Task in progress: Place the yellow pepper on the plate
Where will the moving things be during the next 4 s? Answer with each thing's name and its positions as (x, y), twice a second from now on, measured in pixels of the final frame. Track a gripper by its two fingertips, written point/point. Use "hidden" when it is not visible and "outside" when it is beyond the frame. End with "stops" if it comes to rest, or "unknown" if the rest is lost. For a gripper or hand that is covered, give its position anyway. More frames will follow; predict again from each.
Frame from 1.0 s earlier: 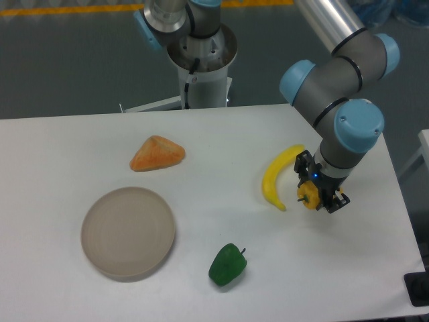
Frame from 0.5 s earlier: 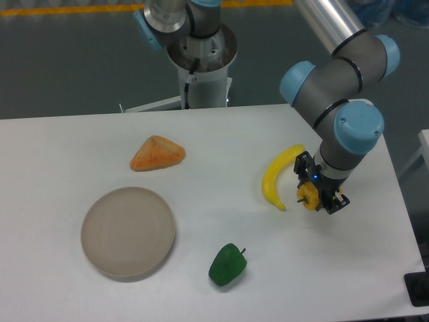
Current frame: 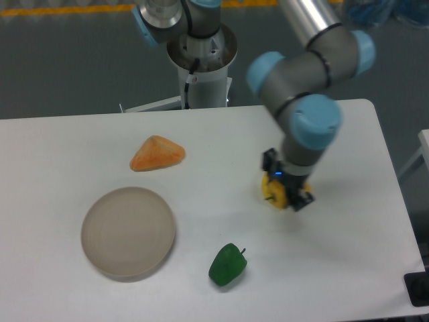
yellow pepper: (288, 193) (210, 199) (152, 209) (125, 225) (116, 229) stops
gripper: (274, 192)/(274, 192) (199, 202)/(199, 202) (142, 213)/(141, 212) (120, 236)/(109, 222) (126, 239)/(104, 211) (237, 232)/(207, 208) (307, 214)/(275, 190) (316, 206)/(290, 179) (314, 203)/(289, 176)

